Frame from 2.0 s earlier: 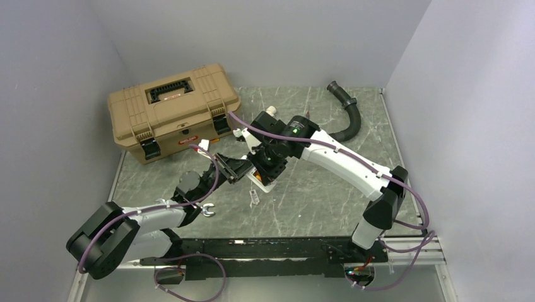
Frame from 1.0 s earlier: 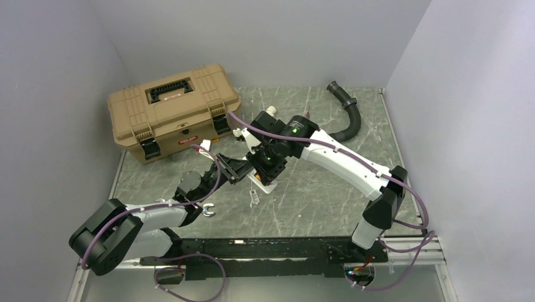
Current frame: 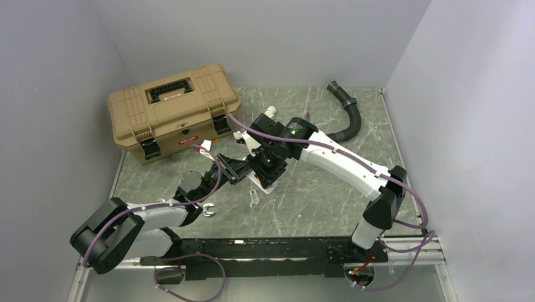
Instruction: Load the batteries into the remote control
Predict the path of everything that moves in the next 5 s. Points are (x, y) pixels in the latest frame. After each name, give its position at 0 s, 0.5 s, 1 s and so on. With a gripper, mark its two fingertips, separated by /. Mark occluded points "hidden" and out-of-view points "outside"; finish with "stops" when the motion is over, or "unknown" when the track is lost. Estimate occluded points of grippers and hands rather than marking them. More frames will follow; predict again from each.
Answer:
white remote control: (260, 176) (260, 176) (261, 176) (261, 177) (261, 182) (260, 188) (259, 190) stops
orange battery: (261, 180) (261, 180) (262, 180) (262, 181) (262, 186) (261, 193) (260, 196) stops
robot's left gripper: (257, 163)/(257, 162) (257, 163)/(257, 162) (257, 163)/(257, 161) (258, 163)/(258, 162) (257, 168)/(258, 166) (259, 176)/(260, 175) stops
robot's right gripper: (264, 187)/(268, 183) (264, 188)/(269, 183) (263, 187)/(270, 180) (263, 180)/(272, 172) (271, 168)/(273, 164) (266, 186)/(266, 170) (270, 207)/(267, 195) (266, 209)/(261, 197) stops

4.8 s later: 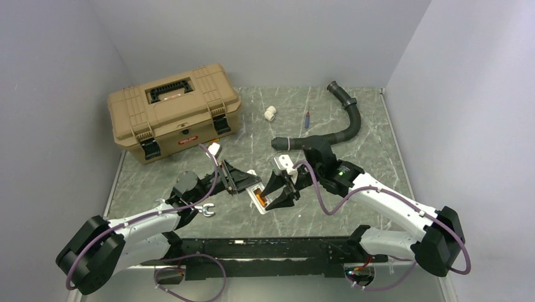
robot's right gripper: (265, 209)/(260, 198) (264, 207)/(260, 198) (263, 206)/(259, 198) (262, 205)/(259, 199) (262, 204)/(259, 200) (261, 203)/(259, 199) stops

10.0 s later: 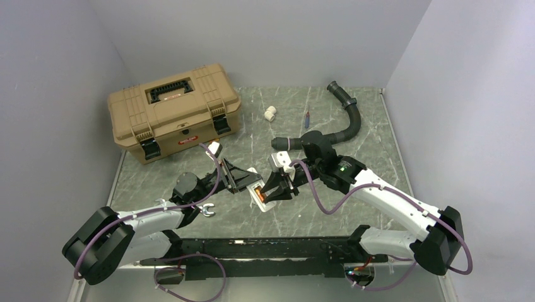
white remote control: (259, 190) (259, 190) (259, 191) (259, 191) (260, 192) (257, 192) (251, 192) (236, 186) (218, 179) (209, 174) (209, 174)
orange battery: (261, 196) (261, 196) (261, 197) (261, 197) (261, 197) (258, 197) (252, 197) (238, 191) (221, 184) (212, 180) (212, 180)
robot's left gripper: (261, 177)/(261, 175) (261, 177)/(261, 175) (261, 177)/(261, 176) (261, 177)/(261, 176) (261, 177)/(261, 176) (261, 179)/(261, 177) (255, 180)/(256, 180) (217, 157)/(219, 156) (206, 157)/(209, 156) stops
robot's right gripper: (263, 200)/(261, 193) (263, 200)/(260, 193) (262, 200)/(260, 194) (261, 199)/(260, 194) (261, 199)/(259, 194) (258, 197)/(257, 193) (259, 180)/(259, 172) (251, 165)/(263, 151) (210, 152)/(226, 142) (209, 151)/(226, 143) (207, 149)/(225, 142)

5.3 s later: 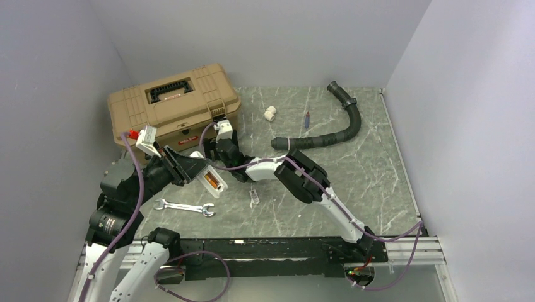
white remote control: (209, 174) (201, 167) (192, 159) (186, 157) (179, 154) (177, 154) (175, 154) (176, 157) (178, 160) stops
orange battery: (212, 180) (205, 173) (197, 166) (192, 163) (187, 160) (185, 160) (183, 161) (184, 163) (185, 166) stops
robot's left gripper: (206, 159)/(209, 159) (206, 159)/(209, 159) (188, 142)/(192, 141) (170, 131)/(173, 130) (172, 135)/(176, 134) (168, 136)/(172, 135) (168, 137)/(171, 136) (169, 138)/(173, 137) (175, 143)/(179, 142) stops
robot's right gripper: (207, 147)/(225, 142) (209, 147)/(226, 143) (209, 150)/(227, 145) (209, 148)/(227, 145) (209, 146)/(225, 144) (210, 142)/(219, 141) (219, 148)/(226, 148) (233, 155)/(242, 154) (233, 145)/(240, 143) (202, 128)/(203, 127) (203, 128)/(203, 128)

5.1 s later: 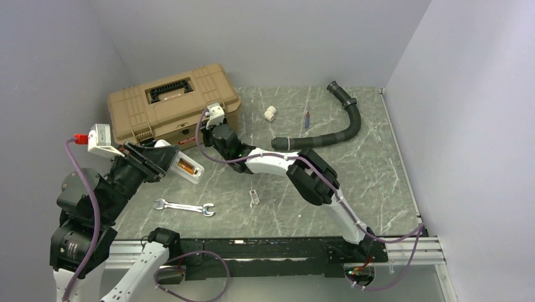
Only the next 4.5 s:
robot's right gripper: (202, 128)/(202, 128) (201, 123)/(201, 123) (210, 130)/(211, 129) (207, 135)/(217, 132) (199, 127)/(208, 124) (195, 121)/(204, 117) (206, 128)/(215, 123) (204, 137)/(213, 132) (208, 138)/(217, 134) (211, 143)/(220, 140)

